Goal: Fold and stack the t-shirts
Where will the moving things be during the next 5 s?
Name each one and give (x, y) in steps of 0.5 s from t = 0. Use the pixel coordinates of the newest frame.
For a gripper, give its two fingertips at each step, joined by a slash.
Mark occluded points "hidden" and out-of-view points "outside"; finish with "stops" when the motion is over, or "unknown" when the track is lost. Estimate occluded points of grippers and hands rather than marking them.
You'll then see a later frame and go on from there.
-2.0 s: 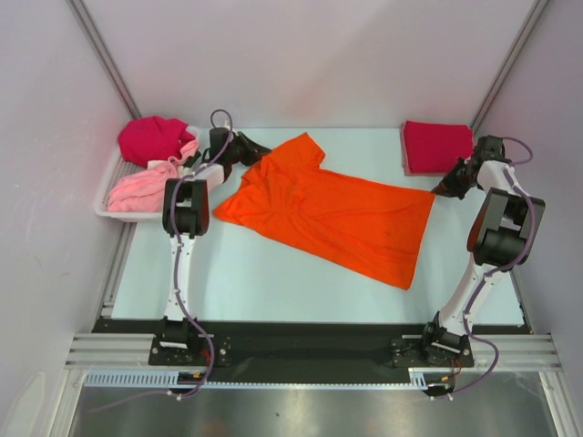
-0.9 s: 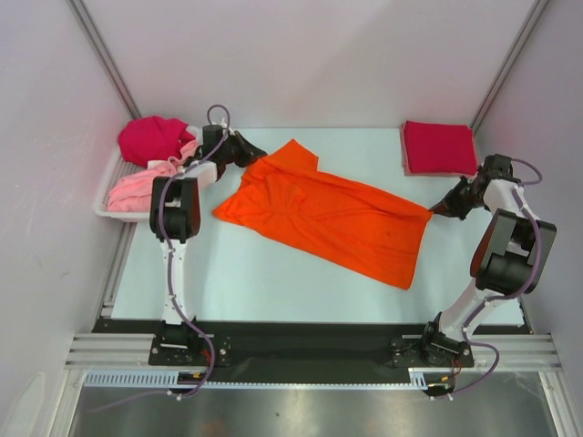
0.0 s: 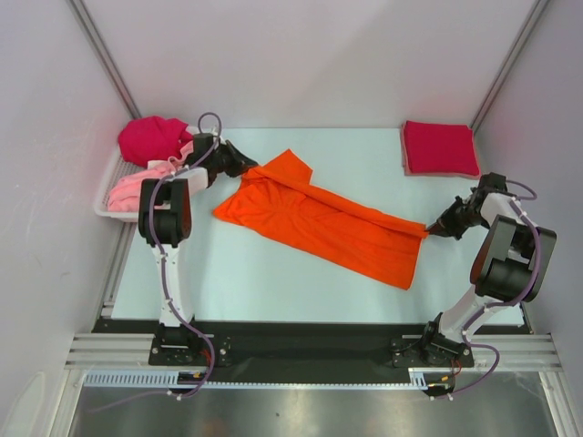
robot's left gripper: (256, 164)/(256, 164) (254, 168)/(254, 168) (245, 162)/(251, 157) (249, 141)/(261, 137) (254, 168)/(263, 164) (251, 158)/(259, 154) (248, 176)/(254, 172) (239, 180)/(245, 177) (237, 188)/(247, 180) (262, 193)/(270, 183) (266, 186)/(270, 179)
robot's right gripper: (428, 231)/(428, 231) (427, 241)/(427, 242) (428, 226)/(440, 239) (364, 174)/(377, 187) (312, 166)/(320, 174) (309, 172)/(316, 179) (302, 169)/(302, 169) (278, 175)/(278, 175) (272, 193)/(272, 193) stops

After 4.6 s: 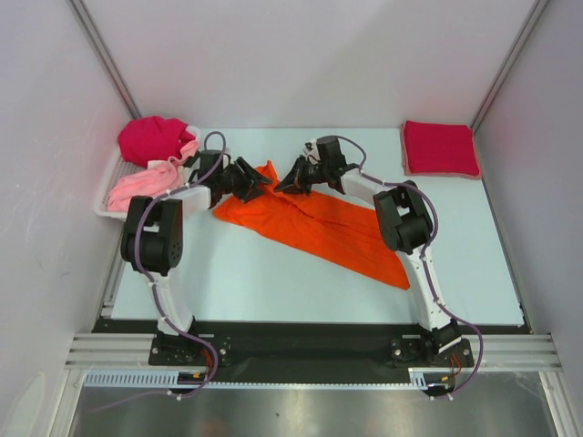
robot's left gripper: (264, 191)/(271, 182) (268, 180)/(269, 178) (257, 179)/(257, 179) (247, 207)/(247, 207) (239, 224)/(248, 216) (234, 168)/(250, 161) (237, 173)/(248, 169) (236, 177)/(248, 173) (245, 178)/(251, 175) (249, 172)/(249, 172) (247, 167)/(247, 167)
robot's right gripper: (275, 191)/(275, 191) (275, 191)/(275, 191) (281, 193)/(281, 193) (273, 207)/(273, 207) (281, 213)/(287, 218) (365, 201)/(377, 214) (412, 239)/(421, 254) (411, 238)/(420, 253) (412, 236)/(420, 246) (415, 230)/(420, 236) (417, 226)/(421, 232)

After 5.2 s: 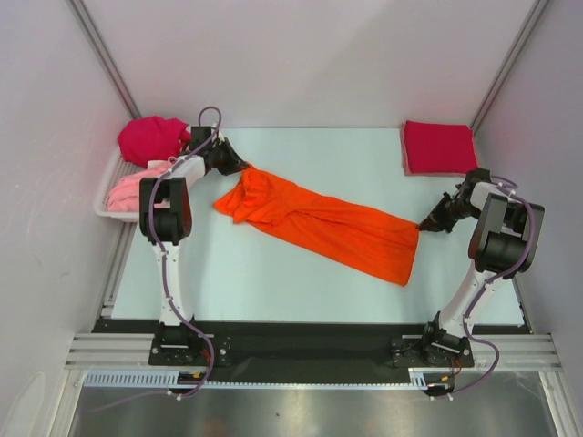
robot's left gripper: (248, 167)/(248, 167) (242, 166)/(242, 166) (223, 168)/(234, 162) (227, 218)/(240, 209) (236, 221)/(242, 214) (238, 220)/(243, 214) (239, 218)/(241, 215) (240, 218)/(240, 218) (239, 219)/(239, 219) (236, 219)/(236, 219) (242, 223)/(242, 223)
robot's right gripper: (418, 228)/(419, 228) (425, 229)/(425, 229) (432, 222)/(443, 233) (346, 198)/(361, 206) (301, 219)/(313, 226) (300, 217)/(311, 224) (284, 223)/(288, 228) (280, 219)/(282, 223) (278, 220)/(278, 220) (284, 226)/(284, 226) (293, 220)/(293, 220)

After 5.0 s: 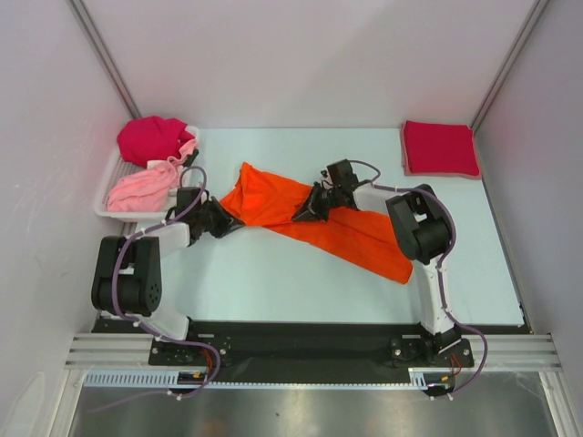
robot's left gripper: (242, 223)/(242, 223) (241, 195)/(241, 195) (246, 190)/(246, 190) (248, 186)/(248, 186) (245, 178)/(249, 174) (253, 187)/(257, 184) (249, 195)/(256, 190) (257, 181)/(263, 176) (241, 164)/(255, 154) (227, 227)/(242, 213) (228, 226)/(239, 213)
robot's right gripper: (294, 220)/(294, 220) (293, 214)/(293, 214) (297, 202)/(297, 202) (295, 193)/(296, 194) (305, 177)/(309, 182) (290, 185)/(291, 187) (285, 197)/(286, 198) (301, 175)/(304, 181) (363, 221)/(374, 231) (365, 237)/(377, 246) (367, 247)/(380, 257)

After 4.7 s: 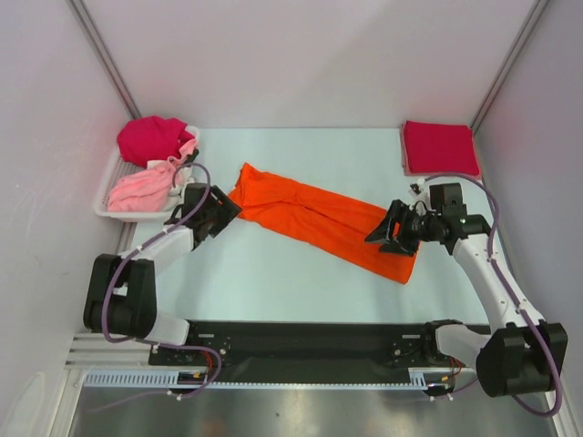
orange t-shirt: (323, 223) (324, 220) (325, 217) (317, 208) (317, 208) (317, 208) (317, 208) (317, 208) (316, 208) (309, 215) (301, 223)
robot's left gripper: (226, 223)/(240, 209) (229, 217)/(239, 204) (239, 187)/(239, 187) (229, 161)/(240, 154) (255, 205)/(269, 196) (326, 277)/(341, 265) (355, 285)/(364, 276) (357, 290)/(366, 279) (358, 283)/(365, 275) (360, 278)/(360, 278) (326, 288)/(326, 288)
robot's right gripper: (366, 240)/(379, 249) (367, 247)/(381, 257) (364, 242)/(377, 253) (366, 212)/(378, 224) (390, 219)/(403, 231) (396, 222)/(410, 234) (396, 236)/(410, 247) (397, 234)/(411, 246) (398, 233)/(412, 245) (398, 232)/(412, 244) (389, 234)/(403, 245)

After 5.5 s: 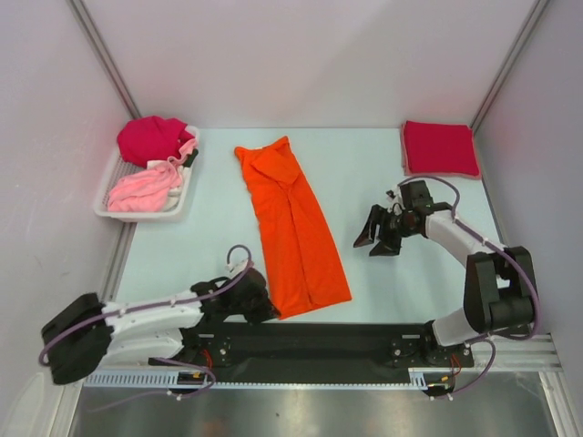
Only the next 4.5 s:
orange t-shirt: (293, 229) (291, 231) (291, 231) (291, 231) (293, 230) (303, 218) (308, 212) stops
robot's left gripper: (279, 313)/(279, 313) (257, 312)/(270, 306) (240, 238)/(260, 229) (239, 173)/(256, 165) (234, 174)/(251, 165) (257, 163)/(271, 156) (260, 195)/(275, 187) (250, 233)/(266, 227) (246, 267)/(262, 259) (246, 277)/(261, 269)
robot's right gripper: (355, 245)/(369, 253) (333, 217)/(348, 226) (310, 168)/(320, 175) (292, 158)/(298, 164) (295, 162)/(295, 162) (334, 158)/(334, 158) (332, 151)/(334, 153) (347, 155)/(356, 164) (357, 207)/(370, 217) (351, 262)/(365, 271)

